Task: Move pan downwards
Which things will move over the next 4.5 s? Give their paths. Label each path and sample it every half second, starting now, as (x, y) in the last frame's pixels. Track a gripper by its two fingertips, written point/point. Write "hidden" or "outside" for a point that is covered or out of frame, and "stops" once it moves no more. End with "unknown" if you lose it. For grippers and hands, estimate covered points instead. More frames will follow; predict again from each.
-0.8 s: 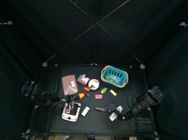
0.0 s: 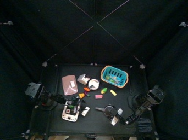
small dark lidded pan: (109, 110) (108, 110) (108, 109) (108, 107) (108, 105) (109, 102) (110, 98) (110, 96) stops
robot's right gripper: (107, 117)/(111, 111) (105, 119)/(107, 115) (104, 118)/(106, 115) (105, 116)/(107, 113) (104, 114)/(106, 111) (105, 109)/(108, 107) (106, 105)/(109, 102) (107, 102)/(109, 99) (105, 101)/(107, 98) (106, 98)/(108, 95)

